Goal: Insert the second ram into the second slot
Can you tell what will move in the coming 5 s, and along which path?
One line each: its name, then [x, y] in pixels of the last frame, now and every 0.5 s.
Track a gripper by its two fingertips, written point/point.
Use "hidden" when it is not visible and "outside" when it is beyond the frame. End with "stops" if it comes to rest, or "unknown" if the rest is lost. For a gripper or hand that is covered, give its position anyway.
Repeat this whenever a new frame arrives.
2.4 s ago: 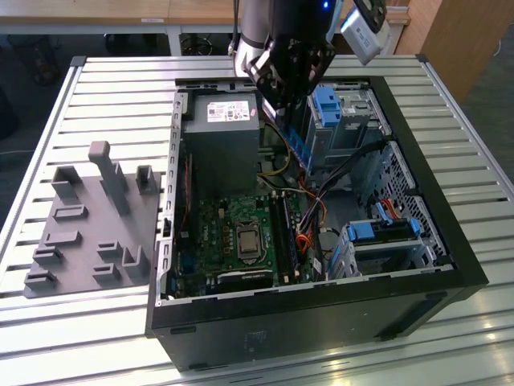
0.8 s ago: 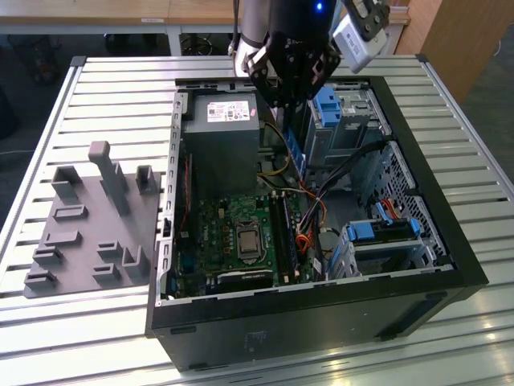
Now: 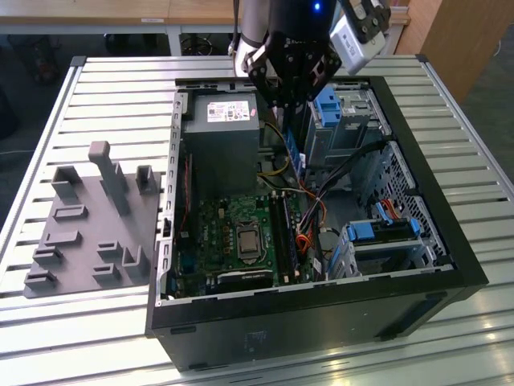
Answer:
blue RAM stick: [286, 131] [286, 132] [286, 132] [286, 134] [286, 136] [286, 138] [286, 139] [285, 140] stops
black robot gripper: [283, 128]/[288, 127] [283, 128]/[289, 127] [283, 129]/[289, 128] [283, 131]/[289, 130] [283, 132]/[288, 132] [283, 134]/[288, 133] [282, 135]/[288, 134] [282, 136]/[288, 136] stops

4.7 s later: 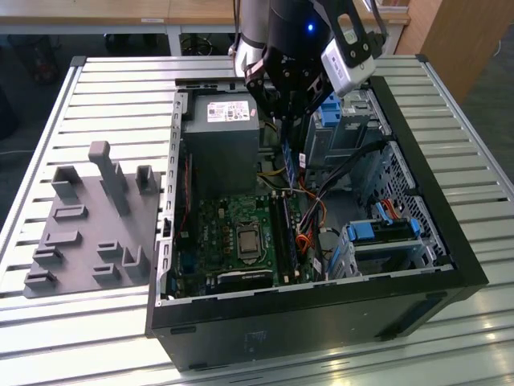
blue RAM stick: [285, 143] [285, 144] [285, 146] [284, 147] [284, 148] [284, 149] [284, 149] [284, 150] stops
black robot gripper: [282, 139]/[288, 138] [282, 140]/[288, 139] [282, 142]/[287, 141] [282, 143]/[287, 142] [281, 144]/[287, 143] [281, 145]/[287, 144] [281, 145]/[287, 145] [281, 146]/[287, 145] stops

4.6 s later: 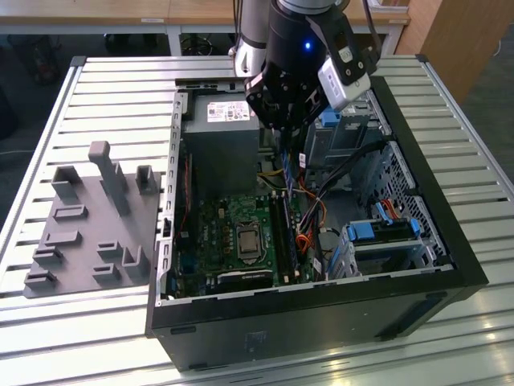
blue RAM stick: [284, 154] [284, 154] [284, 155] [284, 156] [284, 157] [284, 160] [284, 164] [284, 167] [284, 169] stops
black robot gripper: [281, 150]/[287, 149] [281, 150]/[286, 150] [281, 151]/[286, 150] [280, 152]/[286, 151] [280, 153]/[286, 152] [280, 156]/[286, 155] [280, 159]/[286, 158] [280, 163]/[286, 162] stops

